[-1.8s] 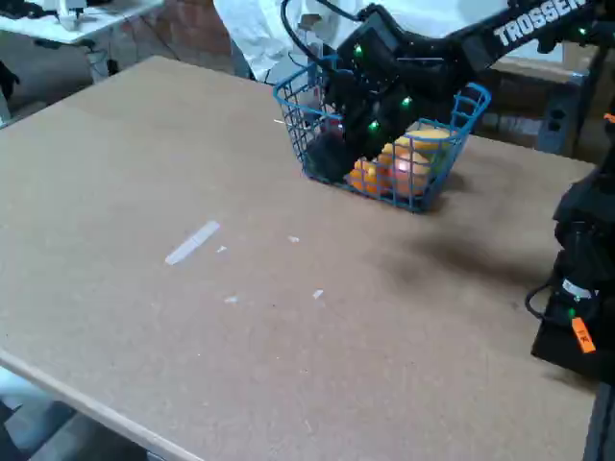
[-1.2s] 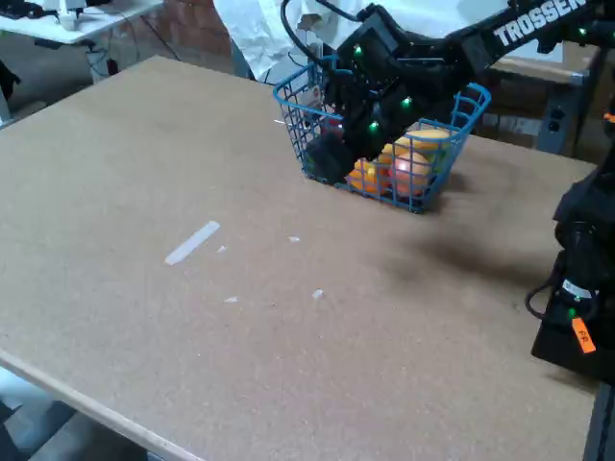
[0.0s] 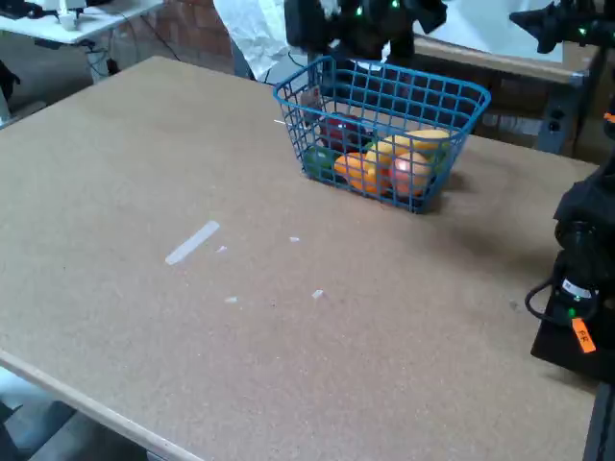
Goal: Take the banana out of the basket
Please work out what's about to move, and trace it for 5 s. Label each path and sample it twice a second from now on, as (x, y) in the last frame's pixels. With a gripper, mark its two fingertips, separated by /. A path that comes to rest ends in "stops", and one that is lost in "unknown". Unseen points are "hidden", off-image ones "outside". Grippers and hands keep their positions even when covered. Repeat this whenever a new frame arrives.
gripper: (309, 55)/(324, 57) (347, 23)/(361, 32) (381, 24)/(393, 36) (392, 37)/(403, 49) (378, 80)/(388, 89) (393, 92)/(407, 104) (397, 92)/(421, 111) (403, 118)/(426, 133) (408, 130)/(431, 143) (417, 126)/(440, 139) (416, 132)/(438, 147)

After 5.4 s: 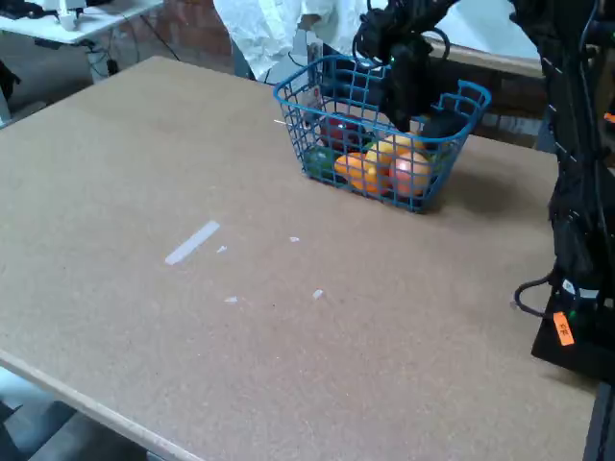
yellow banana: (400, 147) (404, 148) (406, 149) (402, 143) (401, 134) (403, 125) (403, 114) (394, 91) (379, 57) (334, 43) (282, 67)
gripper: (412, 136)/(434, 150) (419, 140)/(423, 142) (419, 140)/(422, 142) (416, 133)/(419, 135) (415, 119)/(417, 121) (426, 111)/(428, 113) (422, 99)/(424, 101) (416, 76)/(418, 78) (404, 41)/(406, 43) (354, 29)/(357, 31) (290, 47)/(293, 49)

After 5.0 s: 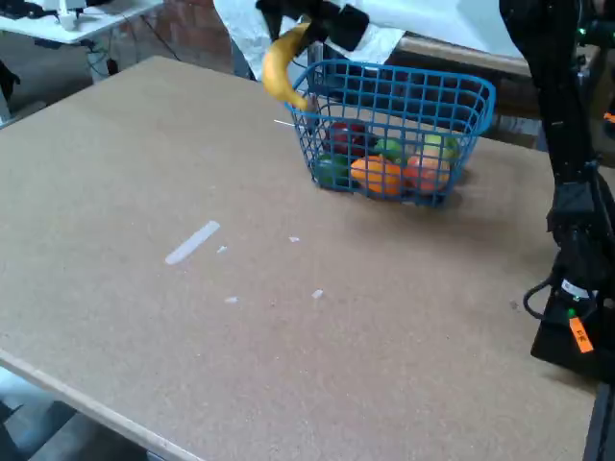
yellow banana: (282, 67) (266, 122) (251, 176) (246, 230) (253, 272) (256, 288) (258, 295) (261, 291) (264, 294) (260, 295) (255, 296)
gripper: (290, 47)/(293, 49) (249, 95)/(253, 96) (221, 163)/(225, 162) (213, 209)/(216, 207) (219, 250)/(222, 248) (224, 270)/(227, 268) (225, 275)/(228, 273) (230, 270)/(233, 268) (232, 273)/(235, 271) (230, 274)/(233, 273) (219, 280)/(241, 266)

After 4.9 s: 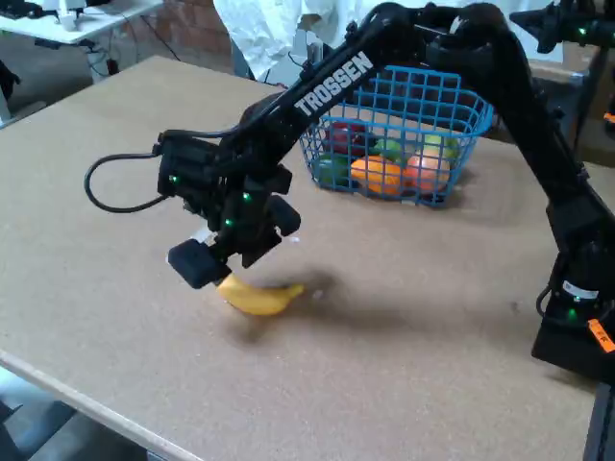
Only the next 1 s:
gripper: (221, 278)/(238, 268) (211, 269)/(238, 252) (207, 211)/(234, 193)

